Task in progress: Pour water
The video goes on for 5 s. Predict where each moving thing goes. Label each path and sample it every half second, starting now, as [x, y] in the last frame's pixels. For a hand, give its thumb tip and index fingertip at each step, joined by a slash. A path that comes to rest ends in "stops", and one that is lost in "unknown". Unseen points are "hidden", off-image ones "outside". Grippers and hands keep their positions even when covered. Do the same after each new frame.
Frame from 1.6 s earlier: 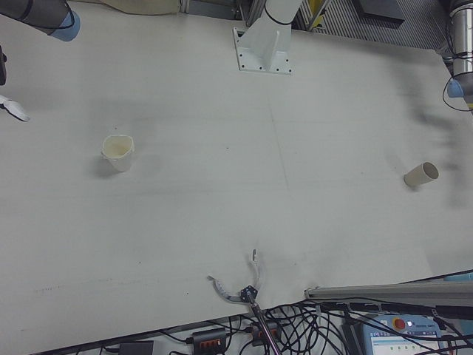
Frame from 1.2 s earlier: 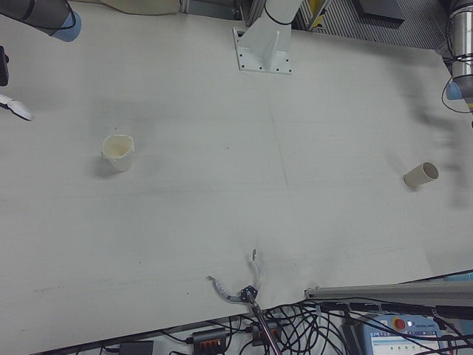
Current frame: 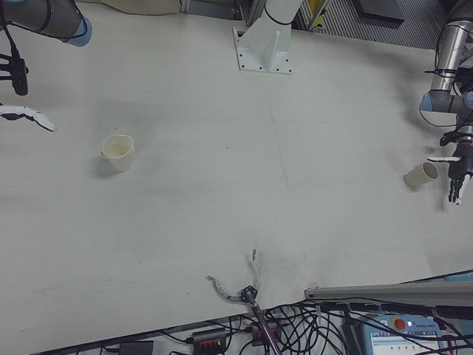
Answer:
beige paper cup with round rim: [421, 175] [421, 175] [421, 175] [421, 175] [422, 176] [422, 177] [425, 171] [427, 165] [430, 160] stops
left robot hand: [56, 129]/[0, 185] [60, 129]/[0, 187] [63, 129]/[0, 189] [63, 129]/[0, 188] [62, 130]/[0, 188] [61, 132]/[0, 188] [60, 131]/[12, 185] [60, 131]/[25, 181] [65, 131]/[41, 179] [80, 134]/[63, 179] [95, 136]/[85, 178]
right robot hand: [428, 158]/[458, 203] [420, 159]/[448, 204] [413, 159]/[438, 206] [409, 159]/[433, 206] [409, 161]/[430, 195] [408, 163]/[427, 184] [412, 159]/[430, 177] [416, 154]/[435, 171] [419, 150]/[438, 167] [420, 149]/[440, 166] [422, 148]/[442, 165]

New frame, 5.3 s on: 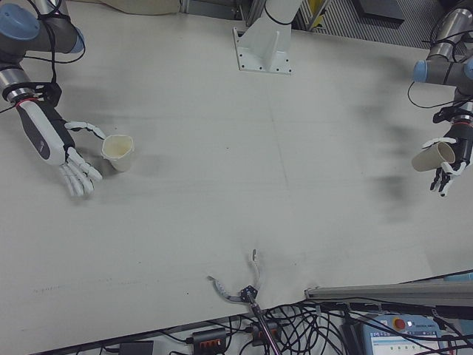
cream paper cup with crumpled rim: [118, 153] [125, 156] [132, 159] [141, 155] [155, 143] [184, 136] [242, 138] [298, 139] [287, 131] [277, 123] [211, 137]
beige paper cup with round rim: [433, 157] [435, 154] [438, 152] [433, 151] [420, 152] [399, 152] [366, 149] [335, 146] [339, 146] [344, 146] [359, 148]
left robot hand: [106, 138]/[101, 178] [117, 140]/[120, 174] [129, 142]/[140, 170] [142, 138]/[160, 164] [158, 125]/[181, 155] [193, 118]/[216, 152] [260, 123]/[280, 158] [325, 127]/[340, 163] [313, 115]/[334, 142] [302, 102]/[328, 121] [231, 116]/[254, 134]
right robot hand: [423, 147]/[443, 164] [425, 145]/[445, 161] [428, 142]/[448, 158] [423, 141]/[443, 157] [409, 142]/[428, 159] [390, 141]/[406, 159] [360, 136]/[370, 156] [330, 131]/[336, 154] [333, 132]/[341, 154] [335, 133]/[346, 153] [349, 136]/[362, 155]

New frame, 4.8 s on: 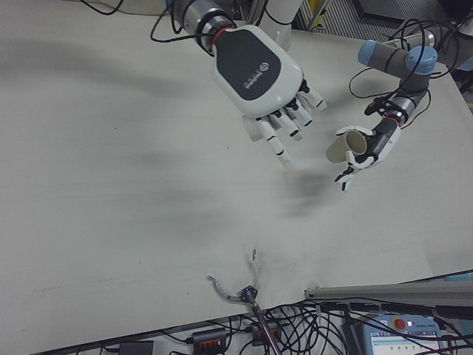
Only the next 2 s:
cream paper cup with crumpled rim: [271, 118] [147, 157] [22, 195] [9, 205] [7, 212]
beige paper cup with round rim: [346, 146] [372, 150] [399, 154] [406, 157] [411, 159]
left robot hand: [296, 96]/[324, 109] [161, 137]/[179, 159] [27, 178]/[33, 209] [13, 176]/[11, 219] [12, 170]/[2, 225]
right robot hand: [336, 134]/[348, 153] [363, 139]/[376, 157] [389, 144]/[405, 160] [397, 147]/[412, 162] [403, 150]/[417, 164]

